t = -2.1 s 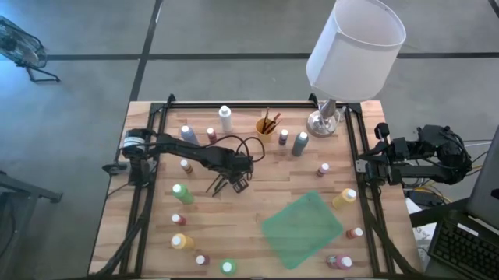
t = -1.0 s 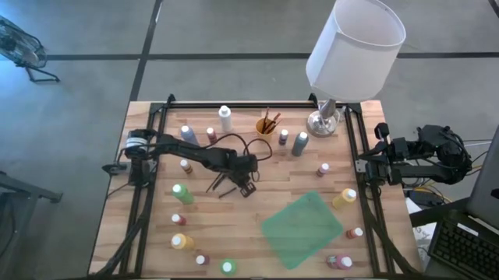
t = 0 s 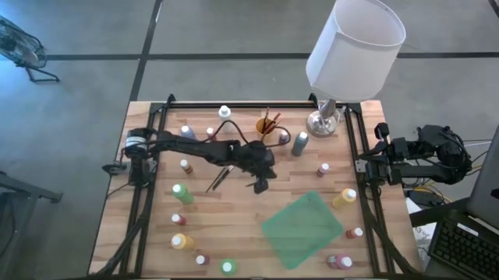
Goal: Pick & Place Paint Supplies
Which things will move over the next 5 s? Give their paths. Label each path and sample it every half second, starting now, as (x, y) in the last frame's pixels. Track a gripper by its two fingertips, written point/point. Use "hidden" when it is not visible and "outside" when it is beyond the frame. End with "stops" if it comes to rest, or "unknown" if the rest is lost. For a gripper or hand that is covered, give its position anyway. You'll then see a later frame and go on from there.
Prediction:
dark-handled paintbrush: (260, 181) (274, 150) (276, 121) (270, 117) (271, 118) (272, 121) (271, 123) stops
robot's left gripper: (276, 176)/(276, 176) (288, 141)/(288, 141) (284, 107)/(284, 107) (274, 105)/(275, 105) (277, 110)/(278, 110) (277, 113)/(277, 113) (275, 117)/(275, 117) (276, 121)/(276, 121) (274, 121)/(275, 122) (275, 115)/(277, 119) (270, 111)/(271, 115)

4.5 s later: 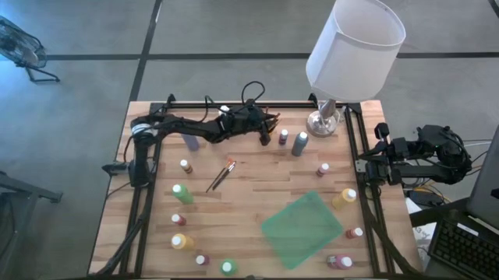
robot's left gripper: (275, 115)/(277, 119) (270, 111)/(271, 115) (255, 121)/(257, 124) (230, 136)/(233, 139) (230, 147)/(234, 153) (230, 153)/(234, 159) (229, 149)/(234, 155) (226, 153)/(231, 159) (227, 157)/(232, 162) (229, 159)/(231, 161) (230, 159)/(230, 159)

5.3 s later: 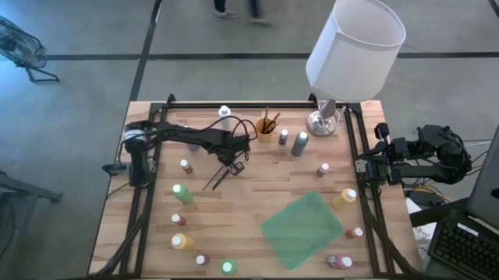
orange-bristled paintbrush: (216, 175) (220, 169) (234, 159) (253, 145) (272, 131) (268, 124) stops
robot's left gripper: (229, 159)/(229, 159) (231, 154)/(231, 154) (248, 142)/(248, 143) (267, 133)/(267, 133) (278, 120)/(278, 120) (280, 107)/(280, 107) (265, 106)/(265, 106) (267, 110)/(267, 110) (268, 111)/(268, 111) (270, 115)/(270, 115) (270, 120)/(270, 120)

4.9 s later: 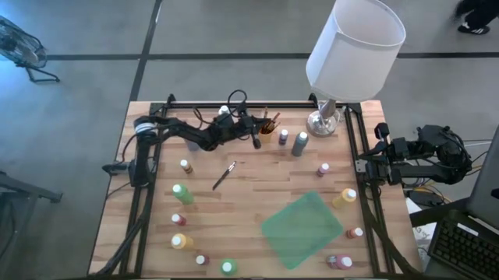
robot's left gripper: (270, 120)/(270, 120) (271, 118)/(272, 121) (273, 110)/(275, 115) (273, 113)/(274, 118) (271, 119)/(271, 125) (271, 133)/(272, 139) (250, 143)/(252, 148) (237, 144)/(240, 147) (242, 145)/(245, 148) (241, 149)/(244, 153) (240, 154)/(243, 157)

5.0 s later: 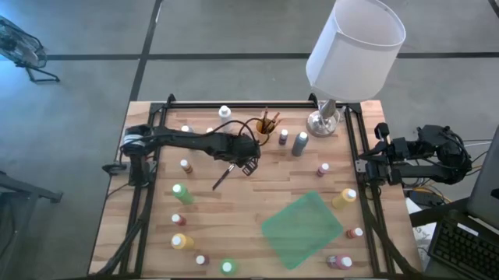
black paintbrush with silver ferrule: (224, 176) (224, 176) (224, 176) (224, 176) (224, 176) (224, 176) (222, 173) (222, 169) (232, 158) (242, 147) hidden
robot's left gripper: (240, 154)/(243, 157) (236, 155)/(240, 158) (233, 157)/(236, 160) (234, 158)/(237, 161) (234, 160)/(237, 162) (233, 160)/(235, 163) (233, 161)/(233, 161) (236, 160)/(236, 160) (250, 150)/(250, 150) (265, 142)/(265, 142) (289, 135)/(289, 135)

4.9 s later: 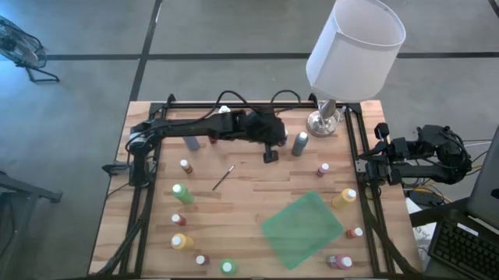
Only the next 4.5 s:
black paintbrush with silver ferrule: hidden (285, 137) (288, 126) (288, 116) (279, 116) (267, 121) (268, 122) stops
robot's left gripper: (285, 137)/(285, 137) (298, 134)/(298, 134) (299, 122)/(299, 122) (297, 104)/(297, 104) (284, 103)/(284, 103) (271, 108)/(271, 108) (274, 110)/(274, 110) (277, 114)/(277, 114) stops

